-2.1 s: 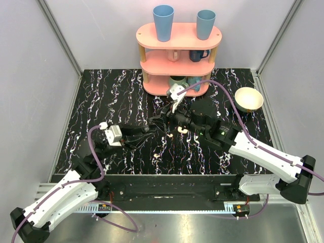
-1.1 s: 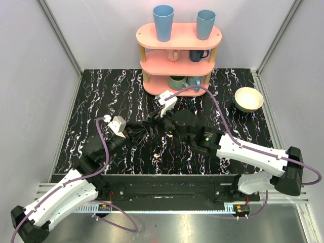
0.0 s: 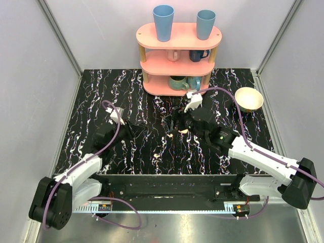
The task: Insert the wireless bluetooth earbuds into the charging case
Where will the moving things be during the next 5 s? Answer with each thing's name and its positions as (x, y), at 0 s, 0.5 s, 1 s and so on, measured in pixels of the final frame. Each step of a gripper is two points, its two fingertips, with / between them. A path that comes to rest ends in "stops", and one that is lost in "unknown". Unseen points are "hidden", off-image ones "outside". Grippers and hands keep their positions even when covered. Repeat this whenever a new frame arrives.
black charging case: (143, 128) (150, 133) (151, 135) (151, 137) (149, 137) stops
left gripper: (145, 130)/(146, 127) (151, 135)/(152, 132) (152, 136)/(153, 133) (152, 138)/(153, 135) (146, 130)/(149, 126) (139, 122)/(144, 118) (141, 124)/(146, 120) stops
right gripper: (163, 118)/(169, 133) (165, 121)/(171, 135) (168, 121)/(175, 135) (168, 121)/(175, 135) (174, 125)/(181, 132) (180, 128)/(187, 129) (179, 130)/(187, 135) (179, 129)/(188, 136) (178, 128)/(188, 128) (179, 128)/(189, 129) (177, 127)/(188, 138)

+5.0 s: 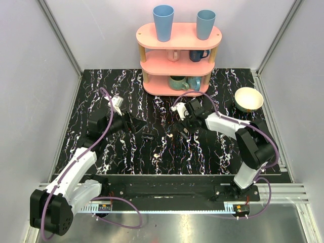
cream charging case: (183, 130) (183, 130) (183, 130) (183, 130) (183, 130) (183, 130) (183, 130) (183, 130) (182, 130) (182, 127) (174, 121)
left gripper: (142, 126)/(147, 122) (142, 126)/(147, 122) (142, 126)/(147, 122) (142, 126)/(147, 122) (142, 126)/(147, 123) (143, 127)/(147, 123) (143, 127)/(148, 124) (144, 128)/(148, 124) (145, 127)/(150, 123) (143, 125)/(148, 120) (151, 129)/(154, 124)
right gripper: (177, 127)/(188, 138) (177, 130)/(189, 140) (177, 128)/(191, 138) (177, 127)/(188, 137) (176, 125)/(188, 137) (176, 125)/(187, 136) (176, 126)/(187, 136) (176, 126)/(187, 136) (178, 125)/(187, 134) (181, 123)/(189, 134) (175, 118)/(178, 127)

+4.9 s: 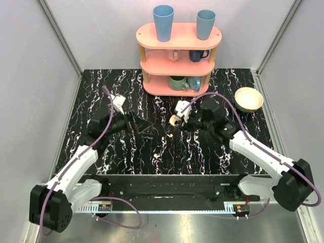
cream charging case: (175, 120) (169, 126) (167, 128) (167, 128) (167, 128) (167, 126) (167, 126) (158, 125) (152, 126) (149, 127) (148, 127)
left gripper: (149, 128)/(153, 124) (160, 132)/(160, 124) (165, 132)/(164, 124) (167, 132)/(166, 125) (168, 132)/(167, 126) (168, 130)/(167, 125) (167, 130)/(166, 125) (160, 130)/(158, 124) (154, 131)/(152, 125) (151, 132)/(149, 126) (151, 133)/(148, 127)
right gripper: (176, 117)/(179, 127) (169, 122)/(172, 132) (167, 125)/(170, 135) (167, 125)/(170, 135) (167, 125)/(170, 135) (168, 124)/(170, 135) (168, 124)/(170, 135) (169, 129)/(177, 140) (157, 127)/(168, 140) (153, 127)/(165, 140) (150, 127)/(163, 138)

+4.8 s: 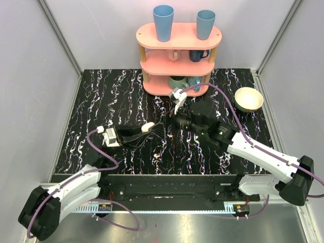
cream charging case: (148, 127) (147, 128) (146, 128) (145, 128) (140, 126) (133, 124) (130, 124) stops
left gripper: (150, 133)/(148, 126) (151, 134)/(148, 128) (150, 134)/(147, 128) (149, 134)/(145, 127) (144, 132)/(140, 126) (138, 130)/(133, 125) (135, 130)/(130, 125) stops
right gripper: (151, 128)/(164, 139) (148, 125)/(162, 136) (146, 126)/(162, 137) (147, 127)/(162, 137) (149, 127)/(166, 138) (165, 120)/(172, 127) (171, 122)/(177, 129) (169, 125)/(176, 133) (167, 128)/(174, 136) (167, 131)/(173, 137) (167, 132)/(172, 137)

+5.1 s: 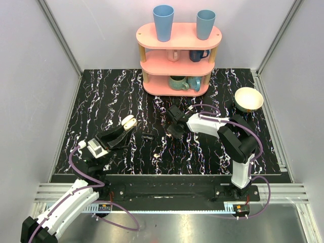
cream earbud: (169, 135) (167, 135) (170, 139) (176, 145) (180, 146) (180, 146) hidden hidden hidden hidden hidden
right gripper: (167, 132)/(172, 137) (166, 133)/(170, 136) (169, 136)/(173, 138) (175, 143)/(178, 144) (177, 145)/(182, 145) (177, 144)/(182, 143) (177, 146)/(182, 145) (178, 146)/(181, 146) (175, 141)/(178, 141) (150, 136)/(152, 140) (154, 137)/(156, 141)

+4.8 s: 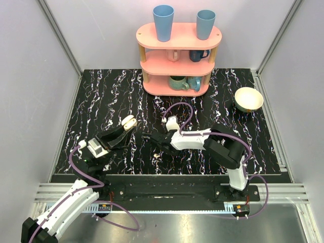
right gripper: (149, 138)/(151, 141) (160, 136)/(163, 140) (177, 138)/(181, 142) (182, 139)/(188, 143) (180, 139)/(188, 143) (177, 141)/(186, 143) (177, 141)/(186, 142) (179, 141)/(186, 141) (178, 143)/(186, 143) stops

